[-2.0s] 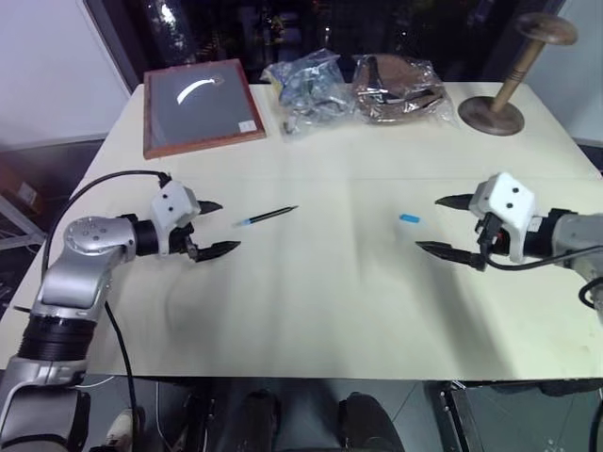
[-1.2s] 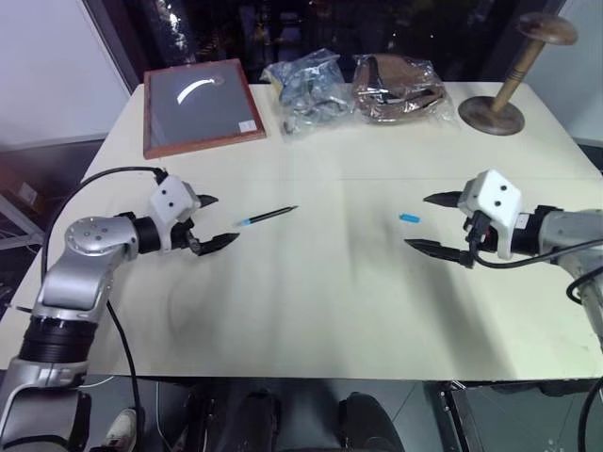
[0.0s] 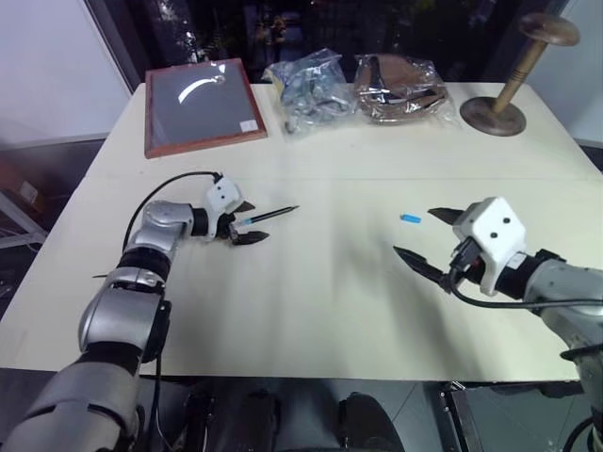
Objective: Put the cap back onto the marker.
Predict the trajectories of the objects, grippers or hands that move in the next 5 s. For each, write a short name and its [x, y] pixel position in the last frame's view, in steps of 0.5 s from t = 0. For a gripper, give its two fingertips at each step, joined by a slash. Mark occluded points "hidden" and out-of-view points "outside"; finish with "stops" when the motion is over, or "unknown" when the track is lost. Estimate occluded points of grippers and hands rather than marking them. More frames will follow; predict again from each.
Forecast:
black marker with blue band: [266, 216] [268, 218] [268, 218] [274, 204] [268, 211] [273, 211] [277, 219] [281, 228] [289, 234] [299, 236] [300, 235]
small blue marker cap: [410, 218] [410, 218] [410, 218] [400, 216] [400, 215] [398, 215] [394, 216] [391, 217] [375, 231] [367, 232] [358, 234]
left gripper: [255, 207]/[269, 235] [263, 218]/[267, 223] [263, 217]/[267, 222] [268, 204]/[272, 210] [263, 211]/[267, 217] [268, 211]/[272, 217] [272, 218]/[275, 225] [275, 226]/[277, 233] [282, 231]/[284, 238] [291, 233]/[292, 240] [293, 233]/[293, 239]
right gripper: [427, 211]/[393, 247] [427, 212]/[392, 247] [427, 200]/[394, 236] [395, 192]/[379, 226] [403, 203]/[387, 228] [409, 206]/[392, 228] [400, 209]/[389, 226] [392, 211]/[386, 224] [372, 226]/[371, 235] [364, 228]/[363, 236] [355, 230]/[354, 239]

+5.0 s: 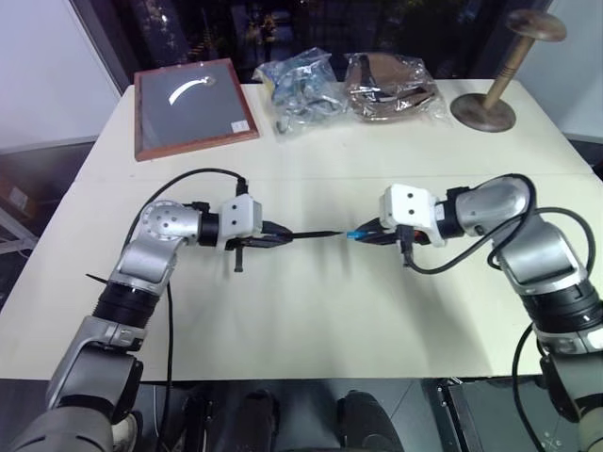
small blue marker cap: [358, 234] [355, 233] [350, 236] [347, 237] [347, 236] [346, 236] [344, 235] [340, 234] [336, 232] [337, 229] [338, 227]
right gripper: [355, 230]/[354, 239] [353, 229]/[351, 238] [348, 232]/[347, 241] [344, 231]/[343, 241] [344, 231]/[343, 240] [343, 231]/[342, 239] [341, 231]/[340, 240] [337, 229]/[336, 238] [333, 227]/[332, 237] [335, 224]/[334, 233] [335, 222]/[334, 232]

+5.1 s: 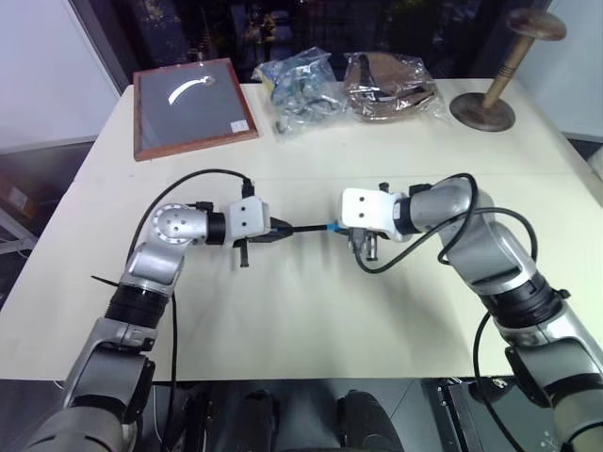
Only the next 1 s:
black marker with blue band: [299, 230] [301, 244] [253, 228]
small blue marker cap: [338, 227] [341, 239] [272, 201]
left gripper: [292, 226]/[293, 234] [295, 241]/[296, 248] [247, 231]/[253, 235]
right gripper: [335, 222]/[334, 232] [331, 211]/[331, 256] [363, 215]/[346, 255]

